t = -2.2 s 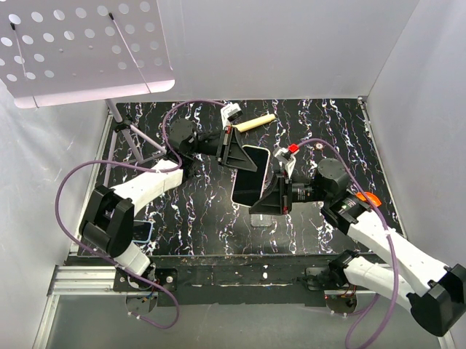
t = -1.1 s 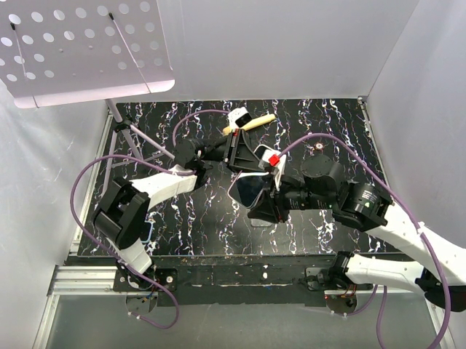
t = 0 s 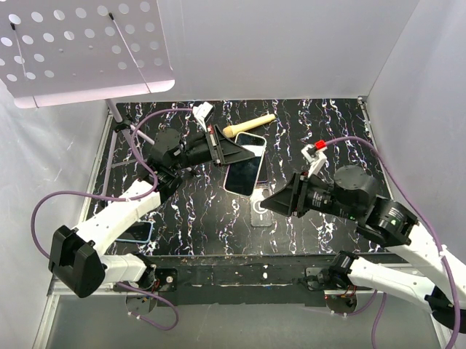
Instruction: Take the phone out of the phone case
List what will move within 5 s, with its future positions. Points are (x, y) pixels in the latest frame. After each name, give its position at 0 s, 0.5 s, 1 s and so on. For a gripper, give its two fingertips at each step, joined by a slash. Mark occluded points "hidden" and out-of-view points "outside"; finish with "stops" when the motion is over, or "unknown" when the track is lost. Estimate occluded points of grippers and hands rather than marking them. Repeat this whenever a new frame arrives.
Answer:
dark blue phone: (245, 164) (245, 164) (245, 163) (244, 161) (244, 160) (247, 158) (251, 157) (255, 156) (265, 154) (275, 151) (275, 155)
beige phone case: (245, 164) (245, 164) (245, 163) (244, 161) (244, 160) (247, 158) (251, 157) (255, 156) (265, 154) (275, 151) (275, 155)
robot's left gripper: (254, 153)/(254, 153) (254, 153)/(254, 153) (254, 152)/(254, 152) (253, 151)/(254, 150) (252, 150)/(253, 149) (258, 149)/(258, 148) (261, 146)/(261, 145) (266, 147)/(266, 146) (267, 178)/(272, 178) (265, 184)/(267, 186) (262, 179)/(264, 179)
robot's right gripper: (260, 203)/(265, 201) (254, 189)/(257, 188) (249, 188)/(253, 188) (247, 186)/(251, 187) (250, 181)/(253, 183) (250, 180)/(252, 182) (253, 177)/(256, 179) (254, 174)/(256, 175) (269, 166)/(269, 166) (273, 170)/(273, 170) (274, 175)/(274, 175)

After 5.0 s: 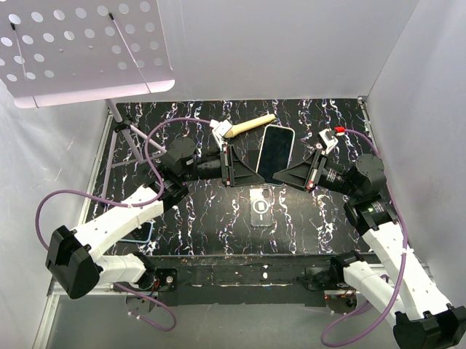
dark blue phone: (275, 155) (273, 162) (272, 164) (272, 161) (272, 163) (270, 168) (265, 168) (246, 161) (230, 162) (230, 170) (232, 170)
beige phone case: (275, 155) (271, 161) (261, 167) (246, 174) (235, 195) (236, 204) stops
robot's left gripper: (262, 178)/(264, 179) (258, 188)/(258, 190) (254, 184)/(254, 187) (239, 188)/(241, 188) (227, 216)/(229, 215) (232, 221)/(234, 220) (232, 225)/(234, 224) (219, 228)/(231, 223) (202, 199)/(219, 196) (190, 189)/(209, 187) (178, 196)/(203, 190)
robot's right gripper: (274, 175)/(274, 175) (272, 182)/(272, 182) (279, 190)/(279, 190) (273, 182)/(273, 182) (273, 180)/(273, 180) (272, 185)/(272, 185) (269, 185)/(269, 185) (250, 179)/(250, 179) (230, 174)/(230, 174) (232, 179)/(233, 180) (233, 172)/(243, 175)

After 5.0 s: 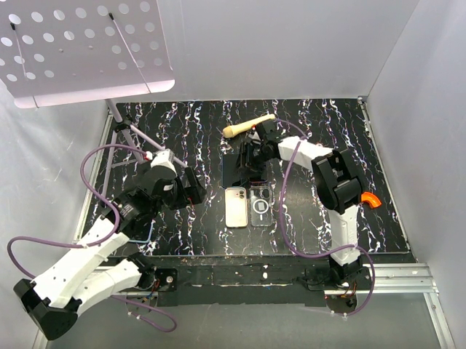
phone with light blue case: (132, 230) (132, 230) (132, 230) (132, 230) (131, 231) (135, 228) (151, 220) (176, 204) (200, 198) (228, 202) (257, 205)
robot's left gripper: (179, 196)/(204, 190) (142, 202)/(161, 182) (123, 231)/(134, 208) (130, 241)/(138, 218) (131, 248)/(138, 225) (135, 242)/(140, 222) (163, 235)/(170, 215) (191, 211)/(196, 189) (205, 208)/(208, 186) (211, 207)/(218, 181) (225, 185)/(241, 184)
robot's right gripper: (233, 174)/(242, 177) (242, 165)/(253, 165) (258, 181)/(270, 180) (263, 182)/(274, 180) (263, 184)/(274, 183) (263, 186)/(274, 185) (262, 188)/(273, 188) (221, 211)/(233, 207) (195, 202)/(206, 199) (235, 195)/(237, 195) (265, 209)/(266, 208)

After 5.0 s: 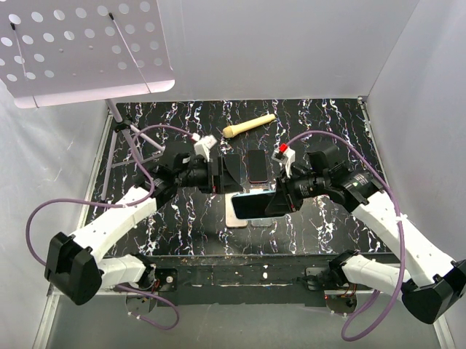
phone with light blue case: (258, 205) (259, 214) (261, 214) (265, 197) (268, 183) (273, 183) (280, 178) (282, 162) (282, 150) (283, 147) (279, 150)
robot's left gripper: (228, 188)/(243, 188) (242, 201)/(245, 210) (251, 222)/(251, 224) (261, 202)/(261, 202) (263, 194)/(263, 194) (258, 196)/(260, 200) (261, 199)/(261, 200) (267, 177)/(266, 178) (265, 171)/(263, 173) (269, 174)/(266, 176) (262, 177)/(258, 191)
robot's right gripper: (265, 210)/(266, 209) (268, 223)/(268, 222) (267, 220)/(267, 219) (265, 201)/(268, 196) (271, 171)/(271, 171) (278, 169)/(278, 169) (280, 167)/(280, 167) (283, 144)/(282, 145) (279, 134)/(278, 135) (272, 130)/(271, 131) (274, 130)/(273, 131)

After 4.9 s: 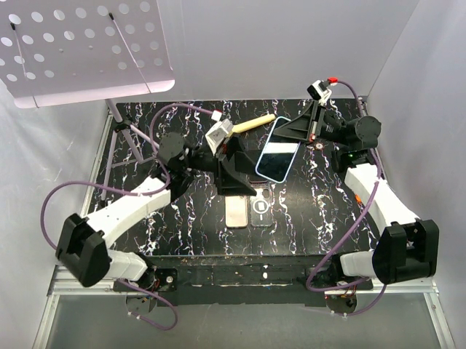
robot's left gripper: (265, 175)/(258, 191) (262, 179)/(263, 181) (263, 176)/(264, 177) (264, 169)/(265, 169) (266, 171)/(265, 173) (268, 167)/(267, 168) (268, 167)/(266, 168) (267, 171)/(265, 173) (267, 175)/(265, 177) stops
robot's right gripper: (274, 130)/(273, 131) (275, 131)/(274, 131) (276, 133)/(276, 133) (278, 131)/(278, 131) (279, 134)/(279, 134) (284, 129)/(283, 130) (278, 126)/(277, 127) (268, 124)/(267, 125) (264, 126)/(263, 126) stops

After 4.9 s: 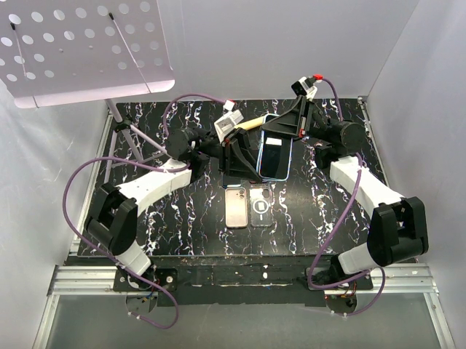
phone with light blue case: (275, 148) (273, 144) (275, 143) (271, 143) (278, 148) (288, 154) (291, 157) (293, 156) (294, 157) (295, 159) (278, 145)
robot's left gripper: (266, 175)/(264, 178) (262, 169)/(262, 171) (271, 165)/(271, 165) (262, 156)/(264, 157) (260, 173)/(267, 180) (257, 189)/(258, 194) (276, 185)/(274, 183) (278, 182)/(278, 179) (288, 178)/(289, 177) (290, 179)/(290, 179) (266, 154)/(266, 153)
robot's right gripper: (261, 126)/(260, 127) (261, 121)/(260, 122) (267, 120)/(266, 121) (265, 118)/(264, 119) (271, 132)/(270, 133) (284, 131)/(284, 132) (284, 133)/(284, 134) (288, 133)/(287, 133) (286, 139)/(286, 139) (282, 146)/(285, 149) (286, 160)/(290, 162)

